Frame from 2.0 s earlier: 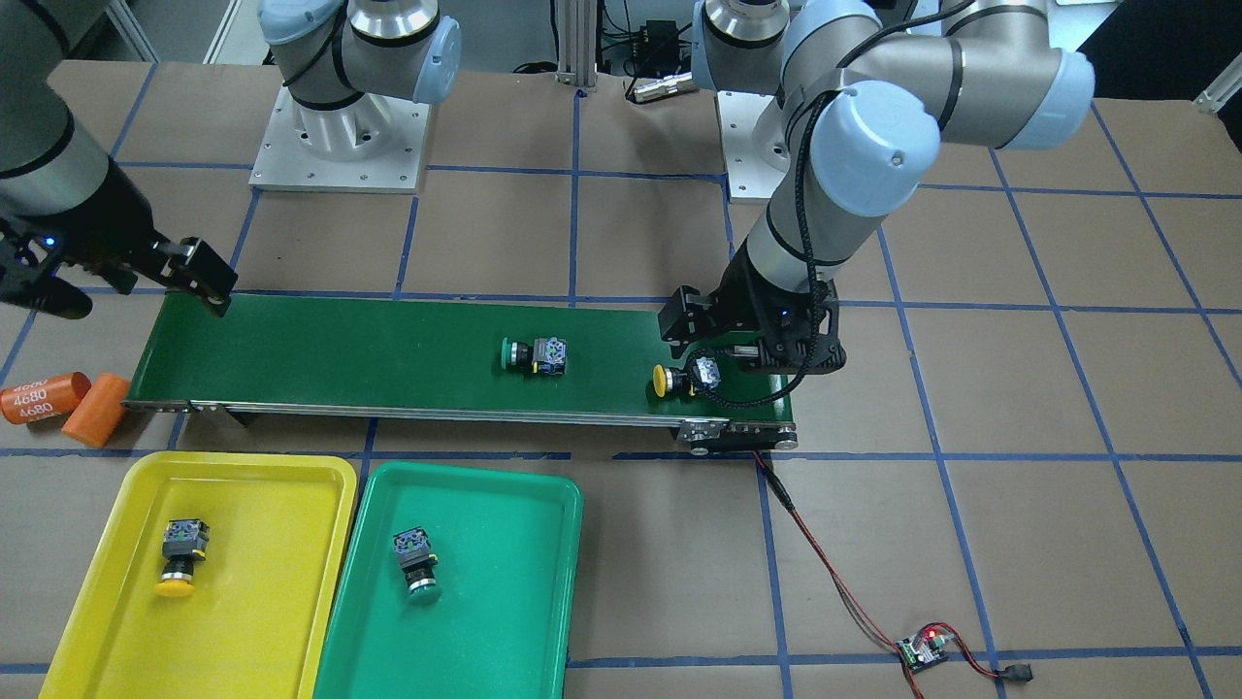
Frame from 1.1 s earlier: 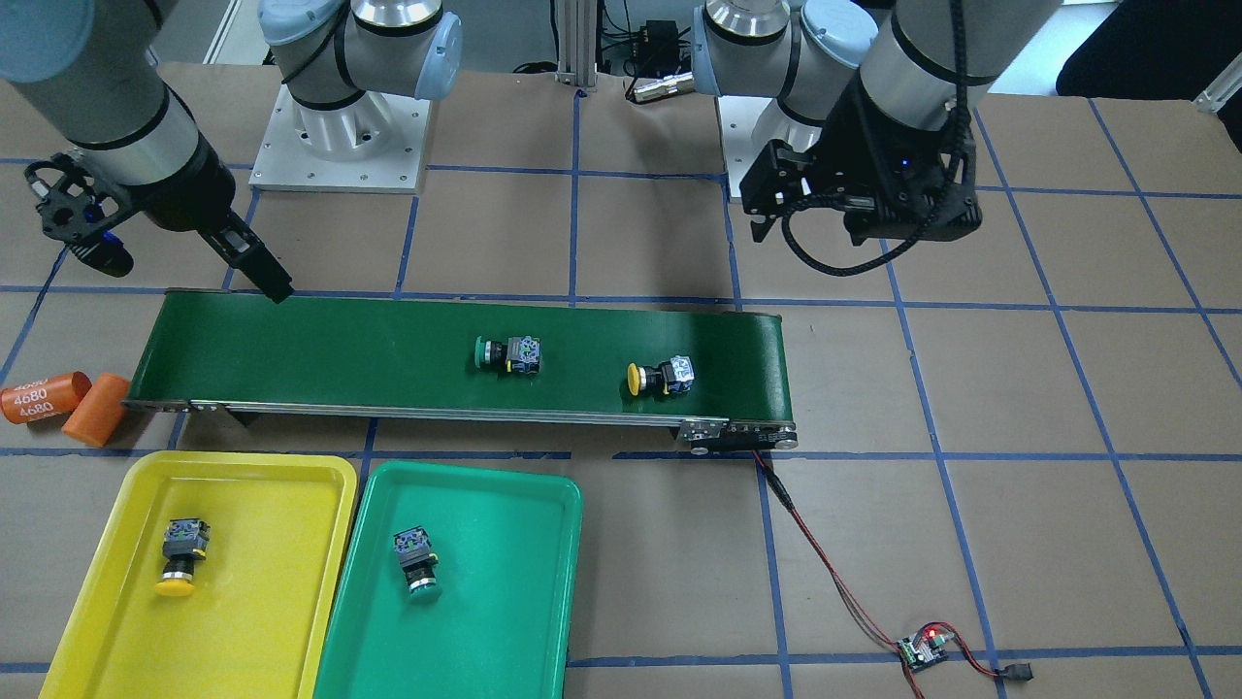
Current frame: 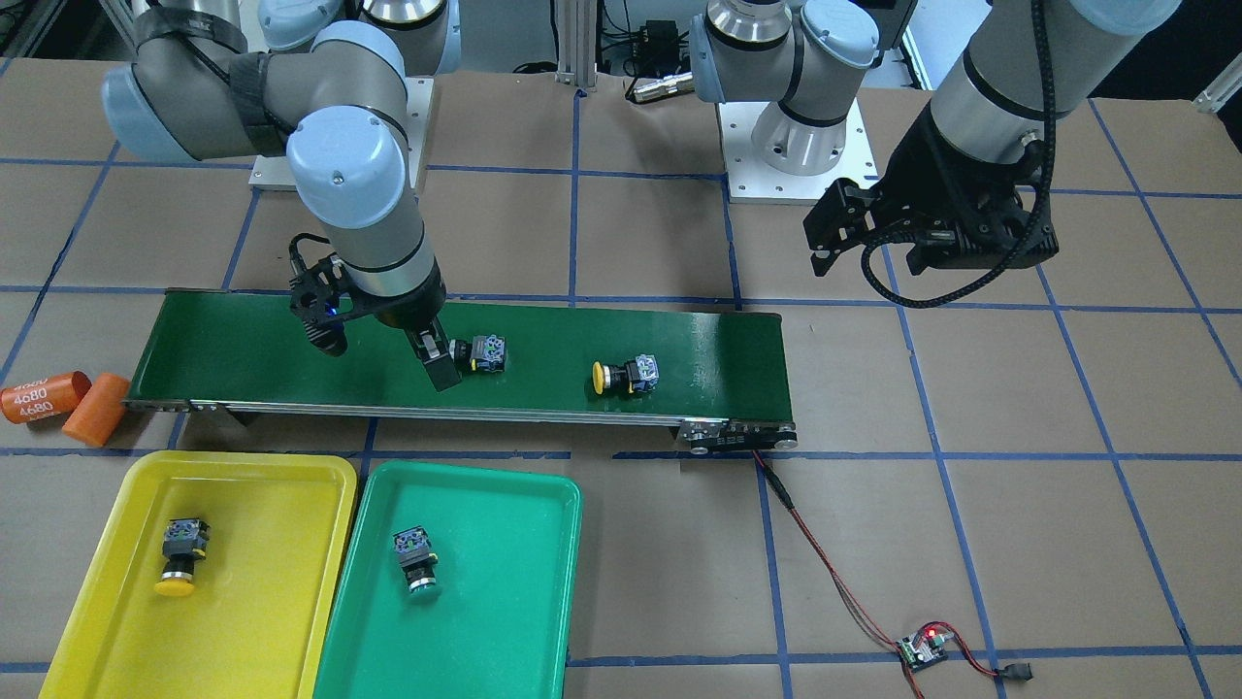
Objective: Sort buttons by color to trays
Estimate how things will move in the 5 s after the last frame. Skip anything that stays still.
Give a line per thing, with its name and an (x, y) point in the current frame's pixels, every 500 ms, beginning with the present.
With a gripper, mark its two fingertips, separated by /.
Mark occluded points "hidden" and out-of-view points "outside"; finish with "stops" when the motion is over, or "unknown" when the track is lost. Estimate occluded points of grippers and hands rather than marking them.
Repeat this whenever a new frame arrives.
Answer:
green-capped push button: (473, 353) (459, 358) (444, 363) (425, 378) (401, 405) (414, 492) (437, 538) (459, 558) (472, 569) stops
yellow-capped push button: (625, 377) (609, 376) (592, 375) (576, 374) (560, 373) (543, 371) (526, 371) (510, 371) (493, 370) (475, 369) (458, 369)
robot's right gripper: (443, 378)/(418, 318) (456, 391)/(431, 332) (458, 389)/(435, 335) (446, 383)/(431, 357) (425, 406)/(404, 381) (425, 504)/(395, 485) (452, 543)/(418, 532) (475, 554)/(439, 546) (487, 549)/(409, 534) (450, 456)/(384, 414) (441, 386)/(399, 330)

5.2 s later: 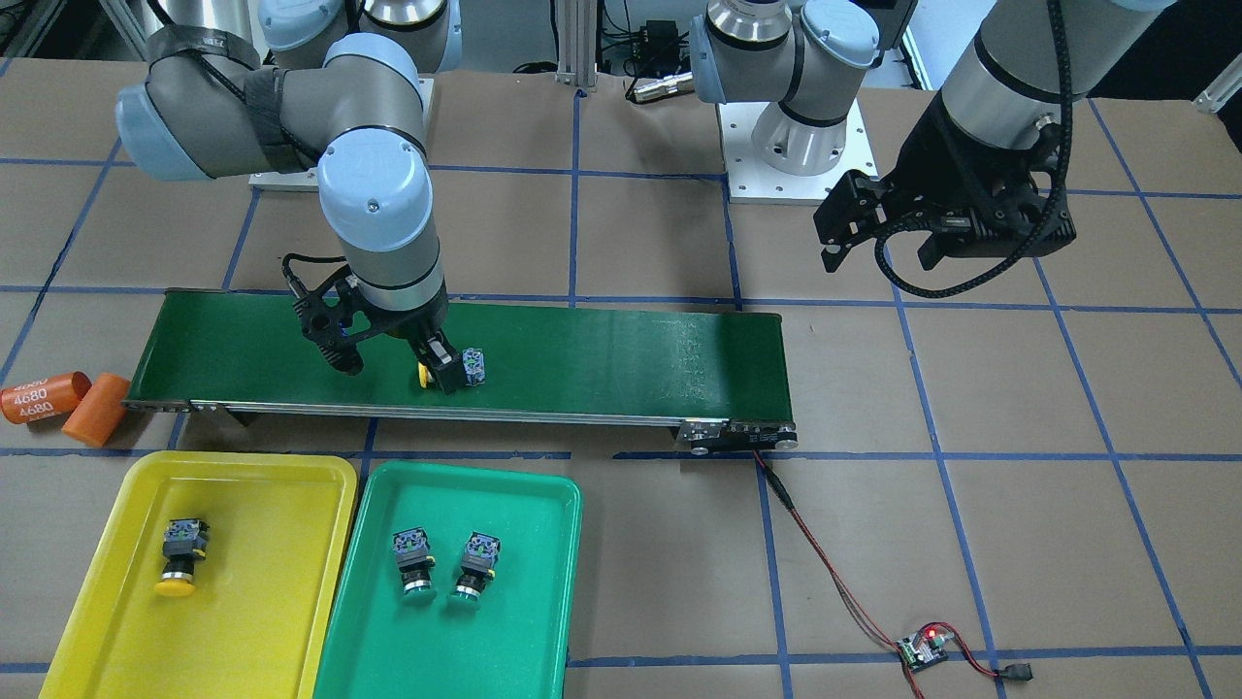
yellow-capped push button: (452, 369) (438, 375) (423, 381) (372, 398) (283, 427) (251, 473) (246, 515) (260, 544) stops
robot's right gripper: (442, 381)/(403, 325) (447, 401)/(412, 347) (439, 394)/(418, 365) (415, 395)/(394, 374) (315, 427)/(284, 410) (271, 471)/(236, 466) (267, 519)/(232, 523) (264, 512)/(181, 525) (247, 394)/(151, 403) (262, 235)/(164, 234) (337, 173)/(243, 165)

